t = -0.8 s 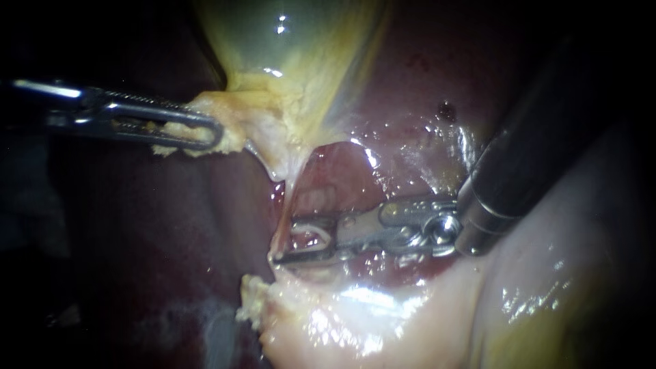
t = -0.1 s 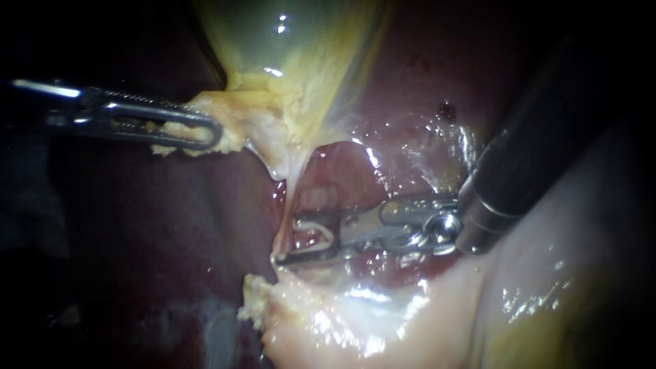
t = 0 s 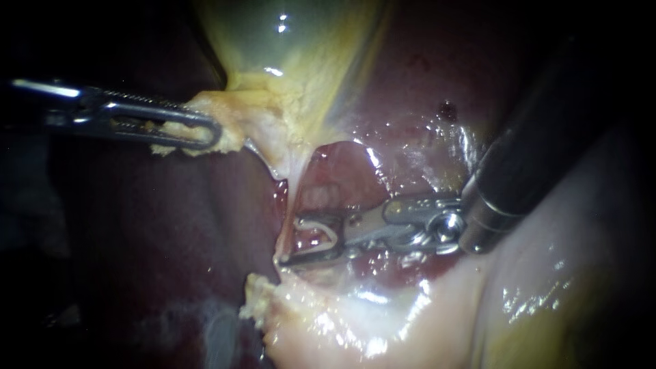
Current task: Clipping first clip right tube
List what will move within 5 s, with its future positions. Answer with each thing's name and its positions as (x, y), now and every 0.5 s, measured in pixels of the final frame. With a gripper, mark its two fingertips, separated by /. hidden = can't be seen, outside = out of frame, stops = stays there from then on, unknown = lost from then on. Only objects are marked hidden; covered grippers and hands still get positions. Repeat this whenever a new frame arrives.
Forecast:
white surgical clip: (314, 237) (351, 233) (379, 231) (366, 240) (354, 250) (319, 258) (306, 273) (300, 280) (294, 287) (293, 282) (297, 273)
thin pink tissue tube: (290, 212) (318, 207) (334, 208) (331, 211) (327, 213) (323, 213) (317, 217) (313, 222) (309, 227) (308, 225) (313, 220)
right gripper: (298, 220)/(281, 263) (328, 211)/(321, 258) (355, 208)/(347, 257) (344, 220)/(335, 268) (334, 232)/(323, 278) (294, 241)/(288, 286) (283, 255)/(286, 301) (273, 261)/(279, 310) (262, 268)/(272, 318) (261, 269)/(268, 306) (268, 267)/(270, 288)

